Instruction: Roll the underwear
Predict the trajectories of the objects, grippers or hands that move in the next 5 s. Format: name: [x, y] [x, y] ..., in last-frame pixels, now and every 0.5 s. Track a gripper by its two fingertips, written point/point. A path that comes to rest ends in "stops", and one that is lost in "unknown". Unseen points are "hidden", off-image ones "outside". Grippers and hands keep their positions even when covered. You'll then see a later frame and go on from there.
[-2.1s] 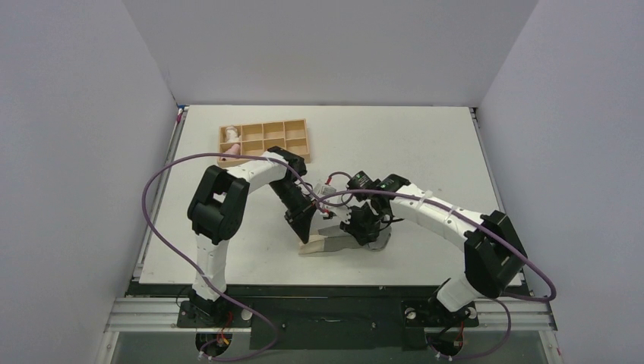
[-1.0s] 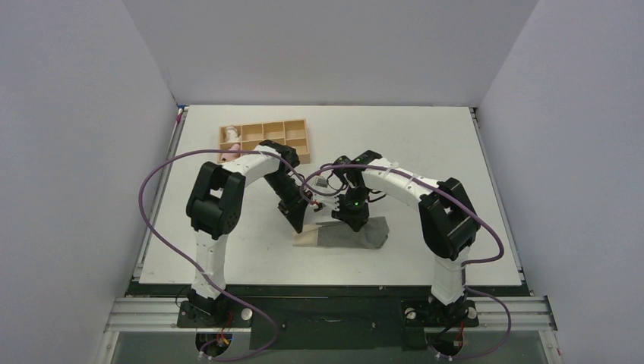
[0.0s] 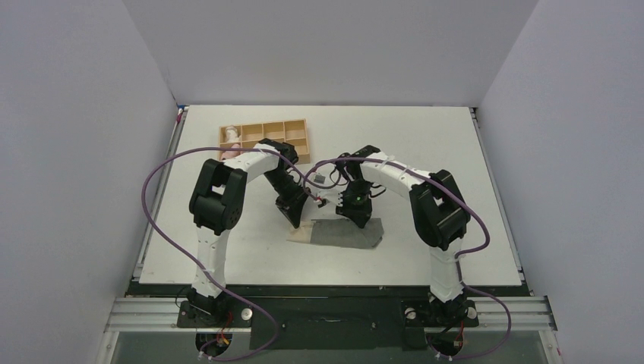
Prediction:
robot's left gripper: [298, 226]/[299, 227] [298, 223]/[299, 224] [293, 221]/[296, 223] [290, 209]/[294, 211] [305, 222]/[307, 224] [307, 226]/[310, 228] [307, 218]/[311, 220] [301, 210]/[305, 213] [293, 203]/[303, 213] [283, 199]/[297, 217] [268, 192]/[286, 212]
robot's right gripper: [361, 227]/[361, 225] [363, 225]/[363, 223] [364, 228]/[364, 225] [365, 226]/[366, 224] [377, 227]/[377, 224] [378, 227]/[379, 225] [378, 227]/[379, 225] [377, 229]/[378, 227] [380, 230]/[381, 228] [366, 240]/[369, 232] [369, 234]/[373, 225]

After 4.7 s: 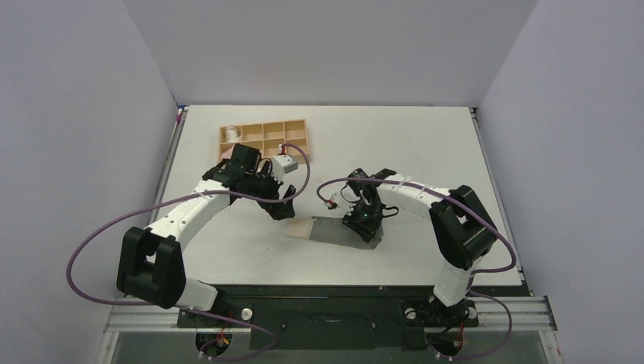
grey underwear with beige waistband: [336, 232] [341, 221] [345, 210] [345, 210] [346, 210] [349, 212] [358, 215] [366, 218] stops
robot's left gripper: [279, 196]/[295, 214] [262, 193]/[281, 213] [257, 194]/[278, 213] [291, 198]/[308, 214] [302, 207]/[312, 217] [311, 225]/[312, 226] [331, 256]/[332, 257] [354, 247]/[356, 248] [344, 228]/[360, 243] [324, 186]/[343, 209] [339, 200]/[350, 227]
robot's right gripper: [366, 240]/[369, 233] [371, 222]/[375, 213] [372, 177]/[377, 168] [387, 176]/[395, 167] [395, 191]/[404, 183] [400, 194]/[410, 187] [405, 197]/[414, 190] [409, 199]/[418, 192] [406, 197]/[429, 184] [419, 171]/[449, 159] [411, 181]/[439, 171]

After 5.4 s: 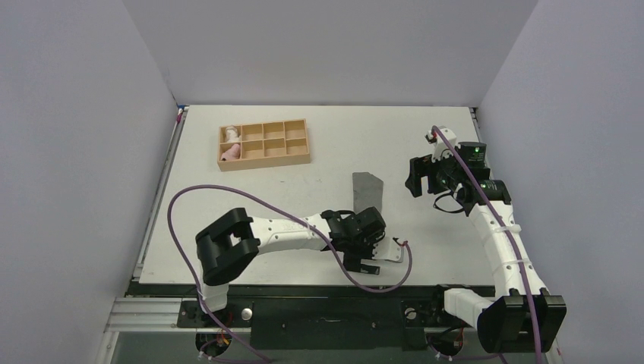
grey underwear with beige waistband: [368, 214] [368, 214] [368, 214] [368, 219] [366, 227] [366, 231] [368, 221] [369, 216] stops
robot's left gripper: [363, 236]/[359, 265] [367, 238]/[361, 260] [364, 247]/[360, 259] [364, 249]/[363, 253] [363, 254]/[362, 256] [356, 266]/[356, 267] [361, 250]/[361, 250] [363, 248]/[364, 248] stops
robot's right gripper: [406, 183]/[432, 174] [404, 186]/[428, 177] [403, 186]/[426, 177] [402, 187]/[424, 178] [404, 187]/[426, 179] [408, 189]/[430, 180] [411, 203]/[431, 191] [413, 235]/[425, 215] [384, 253]/[388, 232] [375, 253]/[377, 236] [376, 247]/[376, 245]

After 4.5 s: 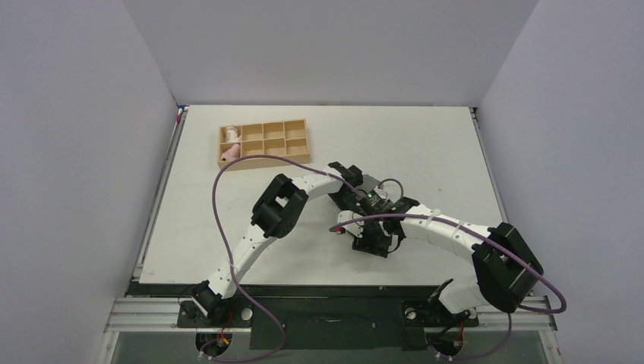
robot's left gripper: [366, 246]/[366, 245] [366, 245]/[366, 245] [362, 243]/[366, 242] [355, 236]/[361, 234] [347, 234]/[354, 236] [345, 235]/[353, 237] [331, 217]/[341, 219] [321, 205]/[331, 209] [309, 203]/[319, 215] [331, 224]/[334, 247] [360, 245]/[355, 267]
robot's right gripper: [375, 253]/[377, 236] [376, 247]/[376, 245] [375, 249]/[376, 247] [372, 248]/[372, 246] [368, 247]/[368, 245] [370, 242]/[370, 240] [385, 250]/[385, 248] [385, 242]/[385, 240] [377, 244]/[377, 243] stops

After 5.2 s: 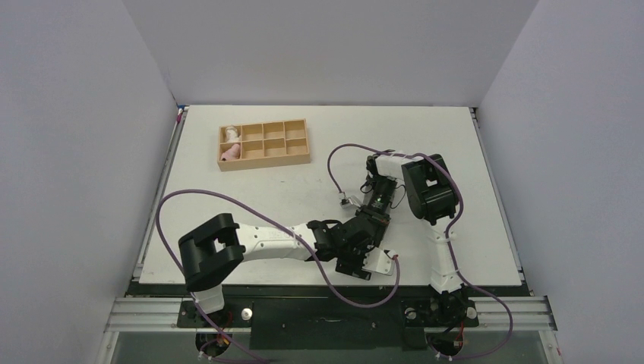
robot's left gripper: [362, 245]/[356, 266] [369, 240]/[363, 258] [366, 239]/[361, 255] [365, 241]/[363, 251] [366, 243]/[366, 245] [366, 243]/[366, 245] [364, 248]/[364, 249] [359, 248]/[359, 249] [359, 245]/[359, 246] stops
robot's right gripper: [375, 247]/[375, 247] [375, 248]/[375, 247] [375, 248]/[375, 247] [375, 248]/[375, 247] [375, 248]/[375, 247] [376, 248]/[377, 246] [382, 238]/[383, 235] [391, 226]/[393, 222] [401, 222]/[406, 216] [392, 225]/[400, 212] [370, 243]/[374, 226]

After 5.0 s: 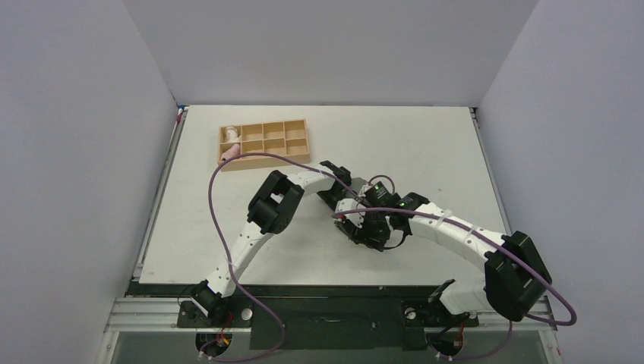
robot's left gripper: [359, 243]/[360, 242] [359, 243]/[360, 242] [359, 242]/[360, 242] [355, 240]/[357, 238] [348, 239]/[351, 236] [343, 239]/[347, 236] [335, 230]/[337, 228] [317, 229]/[319, 226] [299, 213]/[304, 214] [278, 191]/[286, 200] [324, 220]/[327, 240]
robot's right gripper: [369, 245]/[373, 228] [369, 247]/[370, 234] [368, 243]/[368, 239] [368, 243]/[368, 240] [367, 244]/[367, 241] [362, 246]/[362, 242] stops

